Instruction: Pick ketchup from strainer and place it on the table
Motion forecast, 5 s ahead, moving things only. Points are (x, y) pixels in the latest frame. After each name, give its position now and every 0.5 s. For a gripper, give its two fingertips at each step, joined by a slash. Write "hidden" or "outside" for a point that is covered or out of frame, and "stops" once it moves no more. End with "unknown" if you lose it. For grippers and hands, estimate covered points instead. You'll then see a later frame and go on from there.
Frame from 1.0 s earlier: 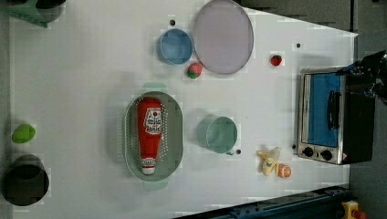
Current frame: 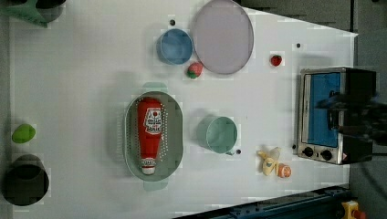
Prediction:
red plush ketchup bottle: (150, 133) (150, 133) (150, 133) (150, 133) (150, 133) (151, 133) (153, 130) (165, 135) (201, 116) (252, 95) (304, 74)
robot gripper: (316, 105)/(339, 129) (247, 123)/(260, 136) (194, 137)/(201, 142) (164, 144)/(170, 148) (143, 143)/(152, 146) (138, 136)/(151, 138) (140, 131)/(153, 132) (152, 133)/(164, 135) (186, 113)/(200, 116) (239, 92)/(254, 93) (291, 70)/(307, 70)

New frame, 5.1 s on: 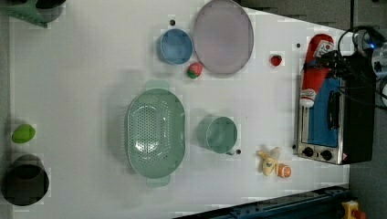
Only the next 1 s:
red plush ketchup bottle: (316, 68) (294, 92) (262, 102)
robot gripper: (304, 65)/(320, 64) (284, 91)/(298, 89) (252, 101)/(266, 99)

